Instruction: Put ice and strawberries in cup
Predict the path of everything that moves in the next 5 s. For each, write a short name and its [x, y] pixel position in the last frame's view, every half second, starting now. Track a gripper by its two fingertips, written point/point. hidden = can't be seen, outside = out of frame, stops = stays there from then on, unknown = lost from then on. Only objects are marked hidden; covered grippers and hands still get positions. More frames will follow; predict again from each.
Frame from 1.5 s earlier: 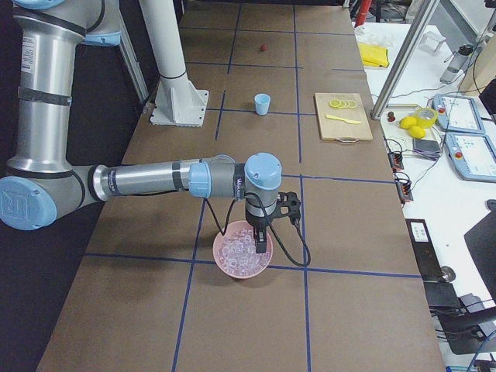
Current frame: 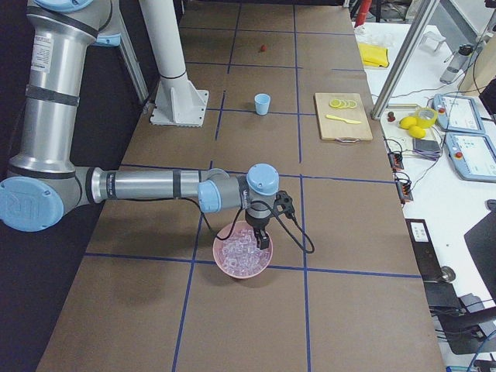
clear ice cube: [259, 255] [259, 255] [259, 255] [263, 249] [271, 236] [280, 224] [283, 183] [281, 140] [267, 100] [262, 97] [260, 95]
robot's right gripper: [251, 226]/[259, 249] [250, 238]/[258, 259] [249, 239]/[256, 257] [251, 244]/[254, 252] [258, 240]/[260, 245] [277, 218]/[279, 223] [286, 176]/[287, 181] [282, 133]/[282, 137] [268, 98]/[267, 101] [261, 93]/[260, 96] [261, 92]/[260, 98]

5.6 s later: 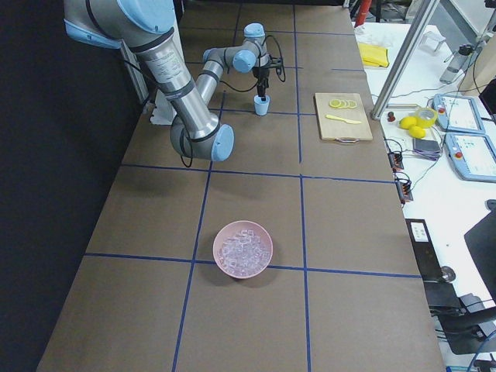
robot's right gripper: [266, 88]/[263, 100] [275, 105]/[276, 118] [278, 141]/[285, 157] [266, 176]/[279, 194] [248, 197]/[266, 214] [241, 213]/[263, 227] [240, 235]/[261, 248] [236, 240]/[256, 252] [235, 240]/[254, 251] [232, 242]/[250, 252] [232, 244]/[248, 253]

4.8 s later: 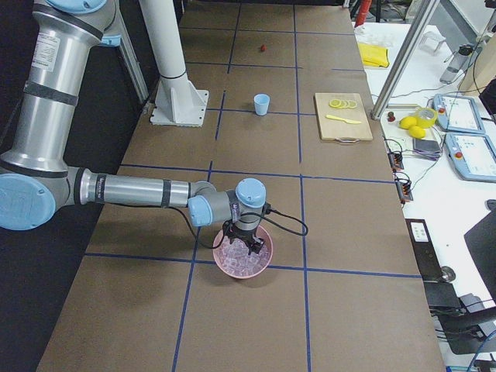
clear ice cube: [243, 246] [243, 245] [243, 244] [251, 221] [261, 190] [266, 153] [266, 131] [264, 115] [261, 99] hidden hidden
robot's right gripper: [232, 243]/[249, 252] [235, 247]/[245, 253] [237, 246]/[244, 250] [240, 227]/[247, 231] [256, 189]/[260, 196] [267, 146]/[269, 152] [259, 113]/[260, 118] [258, 89]/[258, 93] [261, 91]/[261, 94] [261, 92]/[260, 96] [261, 86]/[260, 98]

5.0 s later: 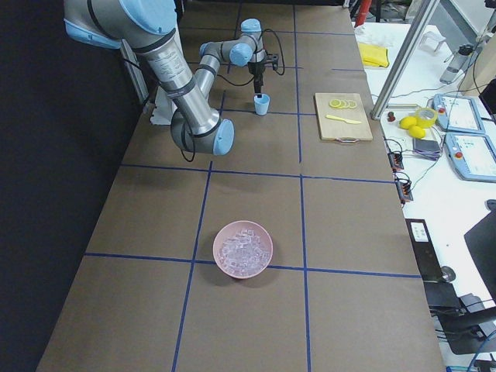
clear ice cube: [244, 268] [244, 268] [244, 268] [244, 268] [244, 268] [244, 268] [244, 268] [244, 268] [244, 268] [245, 266] [256, 232]
robot's right gripper: [261, 86]/[260, 98] [271, 98]/[273, 110] [277, 128]/[284, 143] [269, 169]/[280, 188] [252, 206]/[264, 227] [244, 236]/[254, 259] [243, 246]/[250, 268] [241, 249]/[248, 268] [239, 252]/[245, 269] [240, 258]/[243, 266] [245, 252]/[248, 258]

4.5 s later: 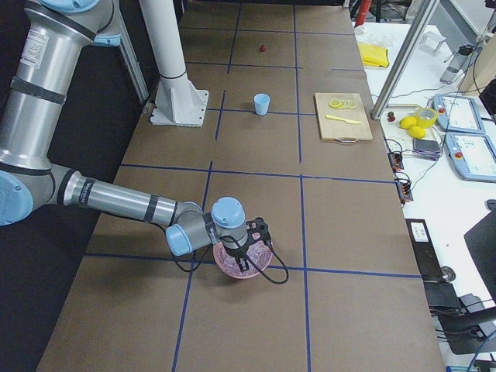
clear ice cube: [244, 268] [255, 234] [267, 200] [278, 165] [272, 136] [265, 108] [260, 91] hidden hidden hidden hidden
robot's right gripper: [240, 258]/[243, 267] [245, 253]/[247, 259] [264, 215]/[266, 221] [277, 164]/[279, 168] [269, 120]/[269, 124] [263, 94]/[262, 97] [260, 91]/[259, 94] [259, 88]/[258, 95] [259, 84]/[257, 95] [260, 81]/[258, 93] [273, 86]/[272, 98]

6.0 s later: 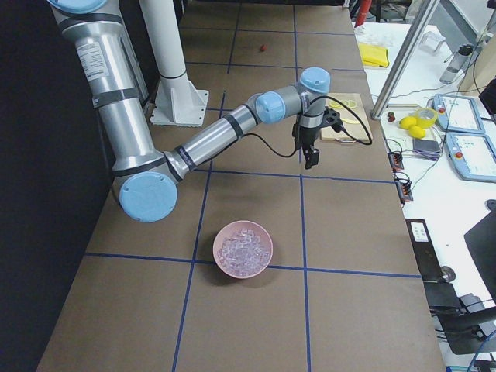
robot's left gripper: outside/[286, 5] outside/[287, 5] outside/[288, 6] [284, 15]/[282, 22] [275, 36]/[274, 44] [267, 42]/[265, 50] [264, 45]/[262, 53] [263, 48]/[262, 52] [261, 46]/[261, 48] [264, 41]/[263, 44] [272, 44]/[271, 47]
robot's right gripper: [297, 150]/[307, 168] [288, 216]/[302, 240] [263, 252]/[269, 281] [262, 252]/[266, 282] [261, 253]/[266, 282] [261, 253]/[265, 282] [261, 252]/[265, 282] [261, 252]/[265, 282] [260, 250]/[264, 279] stops

